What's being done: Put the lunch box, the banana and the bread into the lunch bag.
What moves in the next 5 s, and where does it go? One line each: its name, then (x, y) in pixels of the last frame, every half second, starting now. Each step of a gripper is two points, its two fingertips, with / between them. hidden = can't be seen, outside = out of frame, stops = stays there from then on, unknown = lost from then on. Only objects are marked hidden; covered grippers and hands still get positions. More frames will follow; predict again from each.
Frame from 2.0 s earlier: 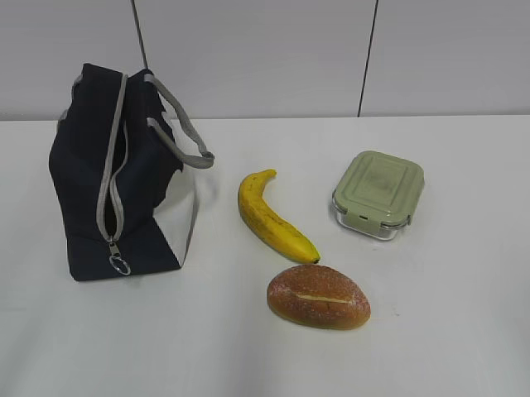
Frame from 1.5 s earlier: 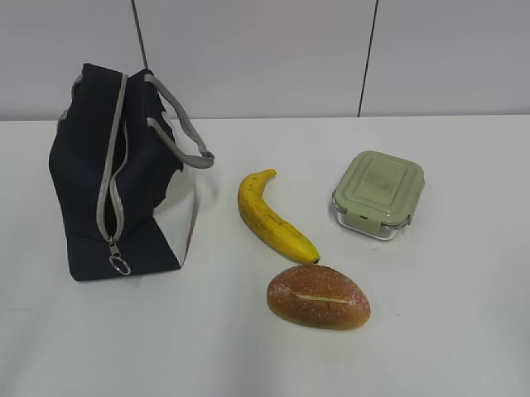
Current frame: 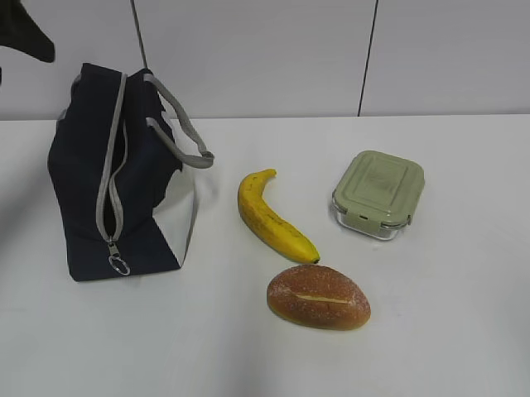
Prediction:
navy lunch bag: (123, 174) (123, 174) (123, 174) (126, 174) (130, 174) (135, 174) stops
robot's left gripper: (13, 77)/(53, 59) (64, 122)/(96, 108) (74, 115)/(88, 109) (92, 109)/(92, 109) (111, 106)/(111, 106) stops
robot's right gripper: outside outside outside outside outside outside outside (493, 188)/outside (422, 175)/(458, 193) (423, 180)/(452, 203) (400, 189)/(423, 214)

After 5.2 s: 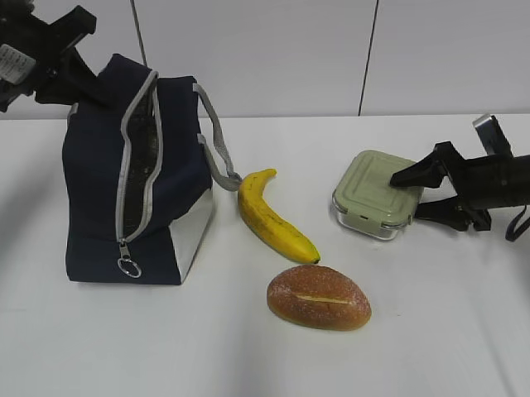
navy lunch bag: (137, 174) (137, 174) (137, 174) (144, 168) stops
green-lidded lunch box: (378, 194) (371, 195) (367, 182) (351, 96) (240, 65) (209, 86) (205, 123) (191, 149) (174, 172) (162, 189) (160, 195)
robot's left gripper: (113, 104)/(113, 104) (113, 104)/(113, 104) (113, 103)/(113, 103) (120, 93)/(120, 93) (121, 92)/(121, 92) (121, 93)/(121, 93) (122, 93)/(122, 93) (122, 95)/(122, 95) (121, 95)/(121, 95) stops
robot's right gripper: (396, 191)/(416, 216) (392, 193)/(403, 211) (388, 182)/(398, 199) (374, 87)/(385, 107) (259, 26)/(278, 49) (236, 76)/(259, 91) (230, 109)/(256, 119) (179, 134)/(209, 137) (153, 167)/(181, 172) (163, 151)/(202, 148) (181, 83)/(223, 79)

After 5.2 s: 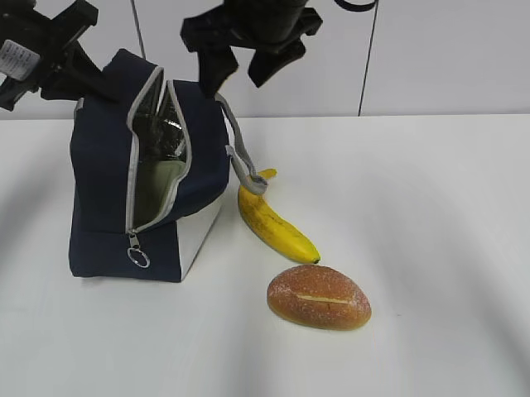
yellow banana: (272, 219) (272, 219) (272, 219) (272, 219) (273, 217) (289, 211) (307, 177) (293, 104) (205, 81) (188, 129) (172, 144)
robot's right gripper: (225, 91)/(265, 80) (296, 174)/(326, 151) (271, 207)/(298, 185) (261, 230)/(287, 210) (263, 234)/(280, 219) (275, 224)/(288, 211) (330, 202)/(344, 189) (293, 102)/(313, 94) (188, 84)/(210, 84) (171, 132)/(193, 132) (162, 135)/(186, 135)

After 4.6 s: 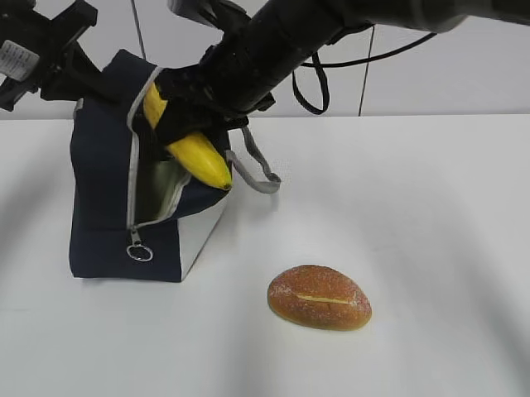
yellow banana: (185, 138) (169, 147) (151, 189) stops
brown bread roll: (319, 298) (319, 298) (319, 298) (319, 298) (319, 298) (319, 298) (319, 298) (320, 301) (335, 271) (271, 219) (208, 166)
robot's right gripper: (173, 132)/(194, 132) (153, 143)/(179, 143) (154, 129)/(190, 123) (189, 91)/(225, 81) (293, 192)/(321, 166) (350, 291)/(369, 249) (324, 310)/(338, 262) (317, 319)/(327, 285) (336, 278)/(344, 250) (266, 134)/(286, 114) (175, 104)/(204, 99)

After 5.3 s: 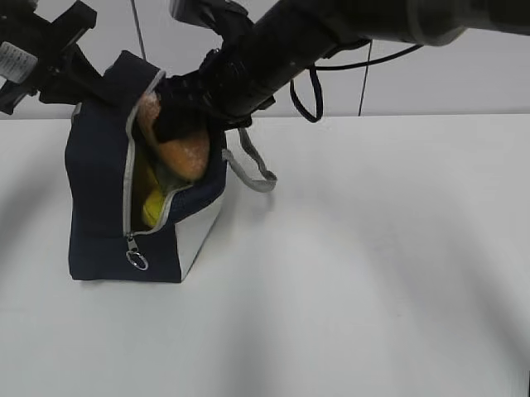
navy lunch bag: (142, 170) (142, 170) (141, 170) (141, 170) (150, 165) (160, 159) (212, 146) (241, 148) (243, 153) stops
green-lidded lunch box: (157, 200) hidden (157, 200) (157, 200) (159, 202) (161, 203) hidden (247, 197) (247, 197) hidden hidden
yellow banana: (150, 188) (147, 189) (146, 189) (146, 189) (153, 189) (160, 190) hidden hidden (240, 153) (242, 153) (245, 153)
brown bread roll: (173, 136) (175, 159) (176, 166) (176, 167) (182, 165) (187, 163) (227, 143) (255, 142) (258, 148) stops
robot's left gripper: (119, 104)/(119, 104) (120, 106)/(120, 106) (120, 106)/(120, 106) (120, 106)/(120, 106) (120, 106)/(120, 106) (142, 93)/(142, 93) (200, 69)/(200, 69) (212, 96)/(212, 96) (211, 101)/(212, 100) (173, 100)/(188, 77) (109, 91)/(132, 73)
robot's right gripper: (170, 132)/(200, 129) (151, 125)/(193, 120) (165, 96)/(204, 92) (221, 119)/(246, 114) (218, 130)/(226, 129) (231, 110)/(231, 110) (284, 59)/(284, 59) (290, 96)/(291, 96) (290, 104)/(293, 104) (289, 56)/(324, 50) (301, 86)/(335, 64)

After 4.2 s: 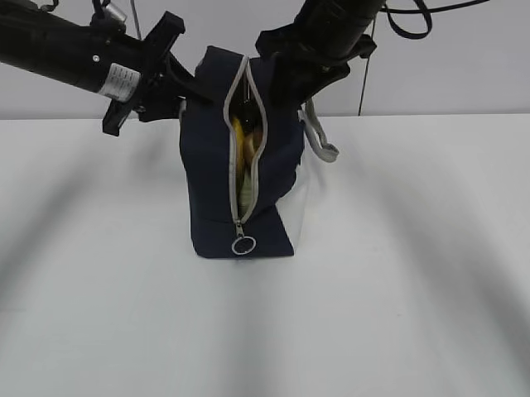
robot's left gripper: (201, 114)/(212, 98) (141, 97)/(160, 77) (99, 84)/(122, 65) (89, 79)/(112, 60) (82, 83)/(105, 66) stops
robot's right gripper: (281, 97)/(305, 94) (292, 55)/(328, 42) (335, 122)/(369, 94) (322, 195)/(356, 163) (333, 210)/(364, 188) (259, 272)/(281, 244) (221, 278)/(242, 251) (242, 268)/(263, 245) (243, 266)/(261, 242) (234, 265)/(251, 241) (226, 264)/(243, 241)

